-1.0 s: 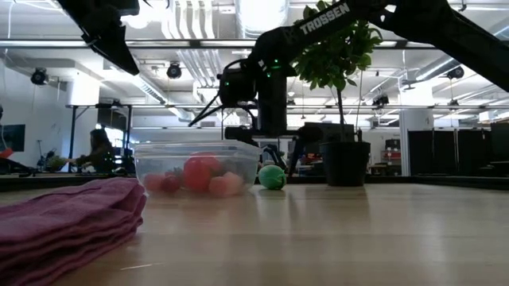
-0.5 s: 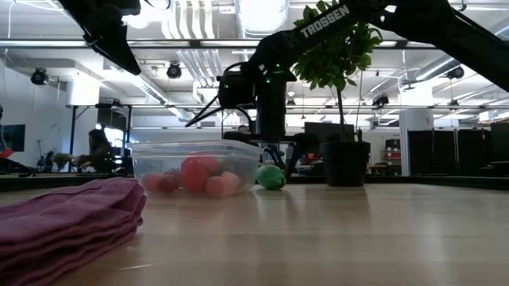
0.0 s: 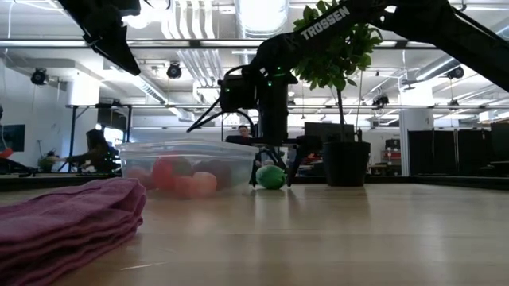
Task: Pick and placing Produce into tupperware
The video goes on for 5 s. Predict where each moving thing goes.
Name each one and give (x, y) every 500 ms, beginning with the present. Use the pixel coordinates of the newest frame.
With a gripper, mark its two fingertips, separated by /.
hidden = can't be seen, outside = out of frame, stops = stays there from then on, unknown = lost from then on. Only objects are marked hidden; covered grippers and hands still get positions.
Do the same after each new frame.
green toy cabbage: (271, 177) (273, 177) (273, 177) (274, 177) (232, 121) (198, 123) (184, 160) stops
robot's left gripper: (139, 74)/(140, 73) (138, 75)/(139, 74) (140, 74)/(141, 73) (140, 74)/(141, 73) (139, 74)/(140, 73) (133, 64)/(134, 61) (129, 59)/(130, 55) (129, 54)/(131, 48) outside outside outside
robot's right gripper: (255, 188)/(288, 187) (258, 189)/(290, 187) (258, 189)/(290, 188) (262, 189)/(285, 188) (216, 133)/(239, 140) (183, 131)/(213, 141) (178, 110)/(219, 125) outside outside outside outside

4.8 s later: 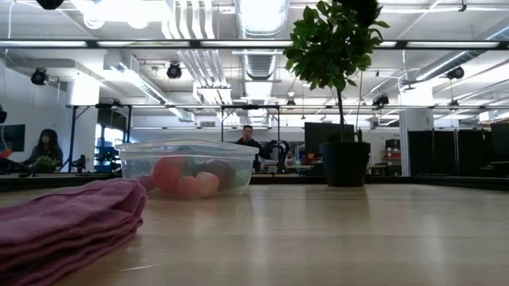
robot's left gripper: outside outside (98, 8)/outside (109, 57)/(99, 37) (112, 90)/(107, 72) (109, 122)/(104, 105) stops
robot's right gripper: outside outside/(356, 5) outside/(374, 23) (415, 0)/(382, 42) (403, 26)/(378, 59) (399, 46)/(377, 75) stops

